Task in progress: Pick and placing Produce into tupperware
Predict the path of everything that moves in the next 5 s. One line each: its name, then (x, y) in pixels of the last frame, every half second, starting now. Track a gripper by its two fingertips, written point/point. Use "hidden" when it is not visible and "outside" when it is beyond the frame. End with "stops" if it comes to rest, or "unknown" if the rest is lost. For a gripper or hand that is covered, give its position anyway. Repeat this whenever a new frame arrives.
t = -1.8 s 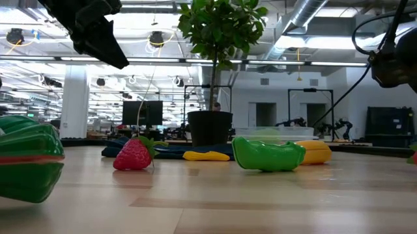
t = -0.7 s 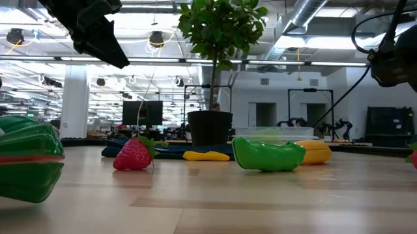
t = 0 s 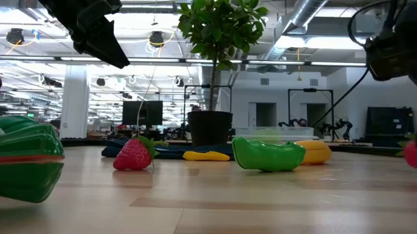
red toy strawberry: (412, 152) (376, 88) (340, 44) (316, 43) (307, 66) (302, 84) (296, 102) (289, 119) (287, 136) (287, 144) (287, 144)
robot's left gripper: (124, 67)/(128, 64) (125, 66)/(129, 64) (126, 65)/(130, 62) (126, 65)/(130, 62) (130, 62)/(135, 58) (131, 60)/(137, 56) (133, 58)/(138, 54) (133, 57)/(139, 53) (133, 57)/(139, 53) (133, 56)/(139, 53) (133, 60)/(136, 54)
robot's right gripper: outside (369, 78)/(374, 91) (330, 21)/(333, 34) (312, 31)/(315, 40) (305, 65)/(311, 68) (293, 85)/(299, 86) (280, 113)/(287, 113) (281, 124)/(288, 124) (281, 124)/(288, 125) (279, 124)/(289, 125) (286, 88)/(292, 93)

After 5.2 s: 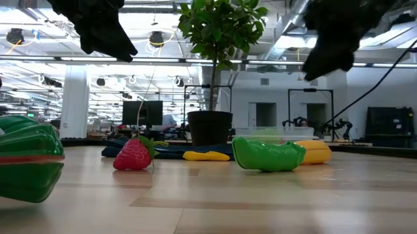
flat yellow toy produce: (206, 156) (206, 156) (206, 156) (206, 156) (206, 156) (206, 156) (210, 157) (210, 157) (211, 157) (213, 156) (229, 139)
robot's left gripper: (133, 60)/(136, 54) (141, 60)/(139, 53) (185, 99)/(183, 94) (210, 128)/(209, 125) (202, 141)/(201, 141) (197, 150)/(196, 151) (202, 160)/(202, 161) (203, 160)/(203, 161) (202, 160)/(203, 161) (204, 160)/(204, 160) (220, 144)/(220, 144)
robot's right gripper: (303, 72)/(306, 80) (362, 57)/(357, 69) outside/(416, 65) outside outside outside outside stops

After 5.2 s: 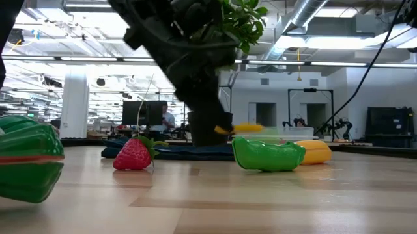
flat yellow toy produce: (238, 129) (252, 103) (263, 88) (267, 95) (267, 106) (266, 112) hidden hidden hidden hidden hidden
robot's left gripper: (231, 130)/(232, 130) (254, 96)/(255, 96) (262, 87)/(263, 87) (261, 92)/(262, 92) (264, 112)/(266, 111) (258, 116)/(262, 115) (263, 113)/(269, 111) (252, 82)/(256, 79) (182, 88)/(179, 86) (124, 96)/(118, 93) (82, 49)/(81, 41)
robot's right gripper: outside outside outside outside outside outside outside outside outside outside/(416, 56) (395, 38)/(382, 47)

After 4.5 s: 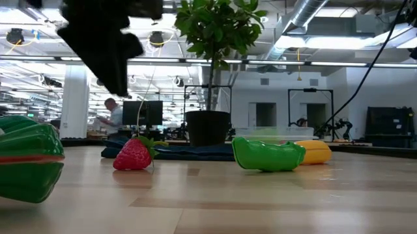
yellow toy corn: (309, 152) (309, 152) (309, 152) (309, 152) (309, 152) (312, 153) (314, 152) (317, 152) (318, 152) (320, 152) (302, 122)
robot's left gripper: (124, 96)/(118, 93) (82, 49)/(81, 41) (68, 50)/(67, 42) (71, 49)/(69, 41) (72, 49)/(71, 41) (73, 48)/(73, 40) stops
robot's right gripper: outside/(416, 56) (395, 38)/(382, 47) (354, 66)/(335, 72) (334, 110)/(310, 112) (324, 133)/(301, 132) (328, 159)/(306, 155) (330, 163)/(314, 160) (329, 162)/(315, 160) (329, 162)/(315, 161) (334, 162)/(322, 162) (316, 126)/(307, 130)

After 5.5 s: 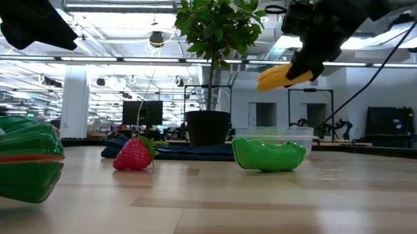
red toy strawberry: (287, 144) (287, 144) (287, 144) (289, 145) (294, 145) (298, 146) stops
yellow toy corn: (285, 76) (291, 83) (280, 95) (274, 107) (275, 122) (276, 137) (276, 143) stops
robot's left gripper: (76, 47)/(75, 40) (76, 47)/(75, 39) (80, 44)/(79, 37) (80, 44)/(80, 36) (80, 43)/(80, 36) (81, 43)/(81, 36) (80, 45)/(80, 38) (11, 61)/outside outside outside outside
robot's right gripper: (288, 79)/(285, 85) (292, 87)/(290, 90) (281, 93)/(282, 95) (270, 114)/(271, 115) (270, 121)/(271, 122) (274, 119)/(275, 121) (310, 75)/(307, 83) (352, 45)/(347, 58) (356, 46)/(350, 57) (358, 49)/(351, 60) (354, 46)/(349, 57)

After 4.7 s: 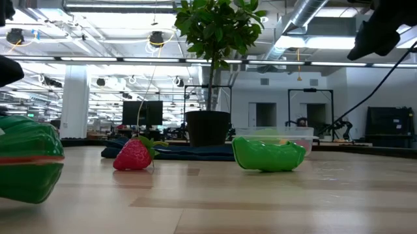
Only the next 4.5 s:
red toy strawberry: hidden hidden hidden hidden hidden (85, 74) (141, 47) (209, 52) (244, 77) (253, 101)
robot's left gripper: outside outside outside outside outside (52, 111)/(41, 110) (147, 49)/(147, 45) (212, 54)/(216, 49) (245, 77)/(251, 73) (263, 108)/(271, 106)
robot's right gripper: (356, 47)/(350, 58) (353, 46)/(348, 57) (350, 46)/(345, 57) (347, 47)/(343, 57) (347, 47)/(344, 57) (348, 47)/(343, 57) (347, 48)/(342, 57) (346, 46)/(342, 56) stops

